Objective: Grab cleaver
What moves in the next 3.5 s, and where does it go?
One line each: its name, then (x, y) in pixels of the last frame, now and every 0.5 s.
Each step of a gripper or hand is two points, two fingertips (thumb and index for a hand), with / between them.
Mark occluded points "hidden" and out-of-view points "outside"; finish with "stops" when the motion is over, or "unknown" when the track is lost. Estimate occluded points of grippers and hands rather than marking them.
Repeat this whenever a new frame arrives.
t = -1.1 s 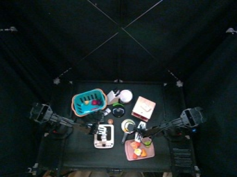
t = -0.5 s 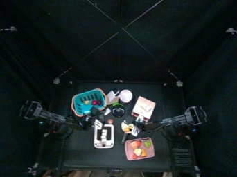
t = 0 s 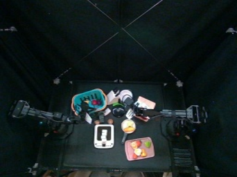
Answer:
left gripper: (91, 123)/(94, 119) (89, 124)/(93, 120) (86, 124)/(92, 120) (86, 123)/(91, 119) stops
right gripper: (127, 118)/(133, 107) (126, 111)/(131, 100) (124, 103)/(128, 93) (123, 101)/(126, 90) (122, 101)/(125, 91) (121, 101)/(124, 91) stops
human hand: outside outside (146, 176)/(145, 170) (145, 174)/(143, 168) (143, 173)/(141, 168) (142, 174)/(140, 169) (141, 175)/(139, 169) (140, 176)/(139, 170)

